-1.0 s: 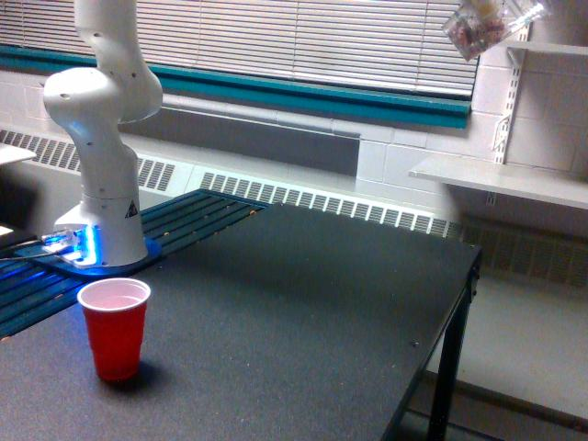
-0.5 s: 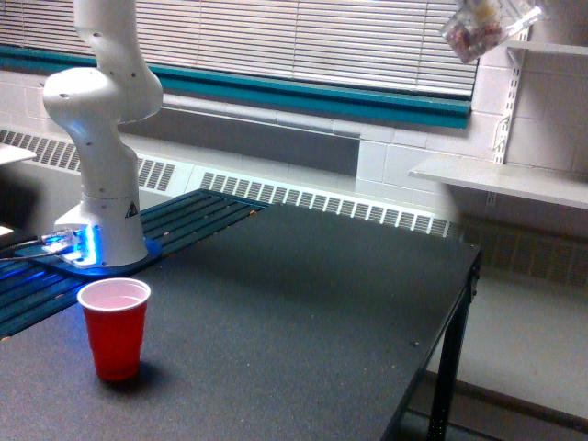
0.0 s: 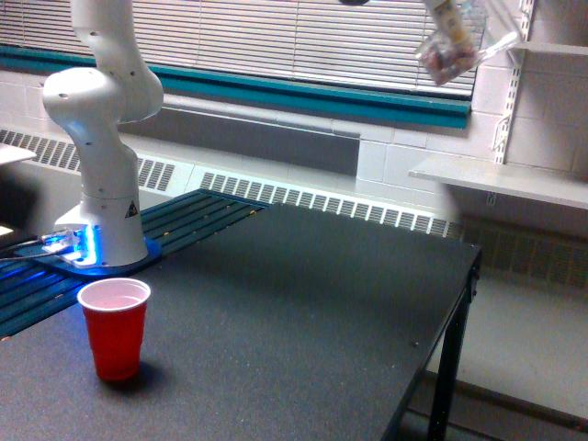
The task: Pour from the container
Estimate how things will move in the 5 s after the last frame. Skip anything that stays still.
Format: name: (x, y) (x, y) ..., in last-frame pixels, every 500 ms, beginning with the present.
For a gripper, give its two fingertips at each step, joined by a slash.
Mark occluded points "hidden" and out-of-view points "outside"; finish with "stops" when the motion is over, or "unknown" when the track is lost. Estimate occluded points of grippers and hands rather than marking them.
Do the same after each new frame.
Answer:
clear plastic cup: (467, 39) (414, 75) (342, 120) (276, 149) (219, 171) (193, 187) (175, 202) (157, 217) (142, 222) (132, 224) (123, 229)
red and white candies: (446, 62) (391, 100) (319, 142) (250, 166) (194, 180) (172, 192) (157, 203) (142, 215) (129, 218) (119, 219) (112, 225)
white robot gripper: (460, 41)/(473, 34) (401, 77)/(421, 71) (323, 122)/(351, 118) (250, 147)/(284, 150) (189, 167)/(228, 177) (162, 180)/(204, 193) (142, 191)/(187, 206) (122, 202)/(171, 220) (109, 204)/(157, 224) (99, 205)/(147, 226) (91, 210)/(140, 230)

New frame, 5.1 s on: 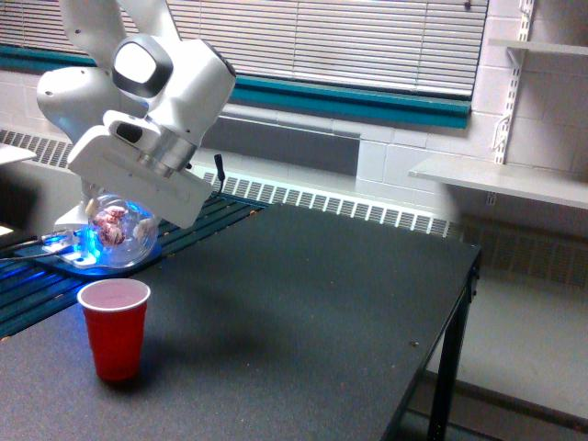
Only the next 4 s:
clear plastic cup: (121, 231) (121, 238) (120, 246) (122, 245) (124, 246) (127, 248) (130, 246) stops
red and white candies: (110, 226) (112, 235) (114, 244) (116, 246) (120, 255) (124, 274) hidden hidden hidden
white robot gripper: (90, 211)/(139, 232) (91, 219)/(139, 241) (93, 226)/(139, 250) (94, 224)/(140, 249) (96, 224)/(142, 248) (101, 225)/(145, 250) (103, 224)/(147, 248) stops

